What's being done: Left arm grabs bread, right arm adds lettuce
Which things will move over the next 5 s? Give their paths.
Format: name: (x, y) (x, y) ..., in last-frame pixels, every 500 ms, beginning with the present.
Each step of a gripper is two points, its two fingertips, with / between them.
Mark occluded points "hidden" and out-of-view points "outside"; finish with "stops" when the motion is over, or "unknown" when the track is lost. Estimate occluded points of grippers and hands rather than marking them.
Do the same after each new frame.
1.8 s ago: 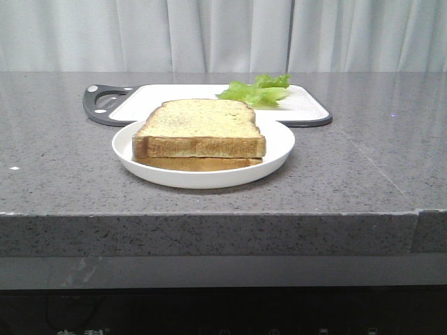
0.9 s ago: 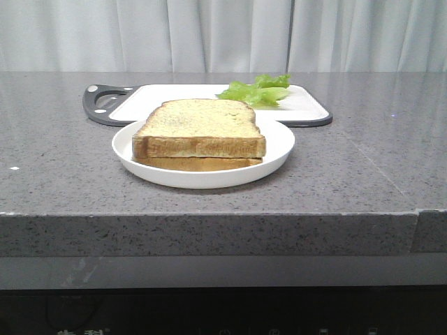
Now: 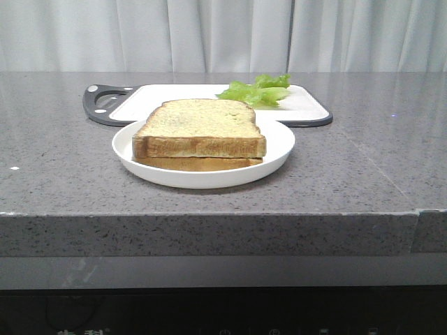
bread slice: (200, 128) (200, 128) (200, 128) (200, 128) (200, 128) (200, 128) (199, 128) (195, 117) (96, 17) (30, 33) (12, 34)
robot's left gripper: outside outside outside outside/(24, 35) (127, 105)/(160, 89) (157, 133)/(182, 120) (168, 130)/(174, 126) (169, 94)/(173, 92) outside outside outside
robot's right gripper: outside outside outside outside outside outside outside outside outside (373, 18)/(406, 34) (302, 41)/(325, 56)

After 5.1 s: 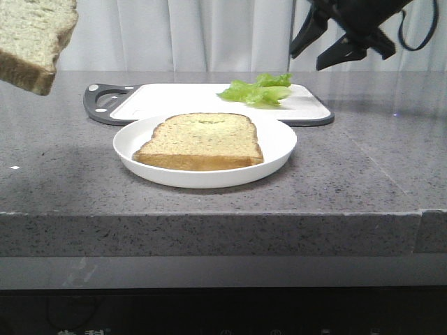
bread slice: (11, 33) (11, 34) (11, 37) (8, 41) (5, 44) (5, 41) (6, 40) (6, 40) (17, 27) (104, 8) (176, 59)
green lettuce leaf: (256, 91) (256, 91) (248, 86) (234, 40) (221, 1) (206, 52) (191, 83) (195, 106) (202, 121) (203, 124) (204, 127)
robot's left gripper: outside outside outside outside outside outside outside outside outside outside (144, 48)/(146, 44)
robot's right gripper: (296, 49)/(317, 64) (270, 72)/(288, 86) (261, 73)/(262, 74) outside outside (221, 4)/(221, 6) (206, 54)/(207, 56) (219, 73)/(220, 74) (236, 61)/(258, 87) outside/(343, 6) outside

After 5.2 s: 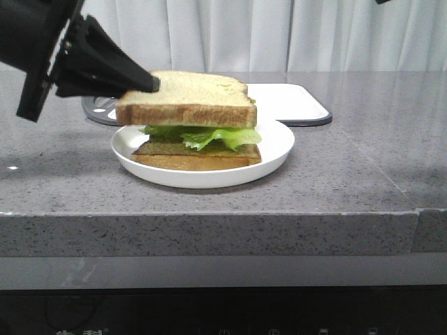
bread slice: (187, 100) (192, 110) stops
robot's left gripper: (152, 91)/(154, 87) (158, 111)/(160, 108) (145, 115)/(165, 82) (18, 34)/(48, 12) outside stops

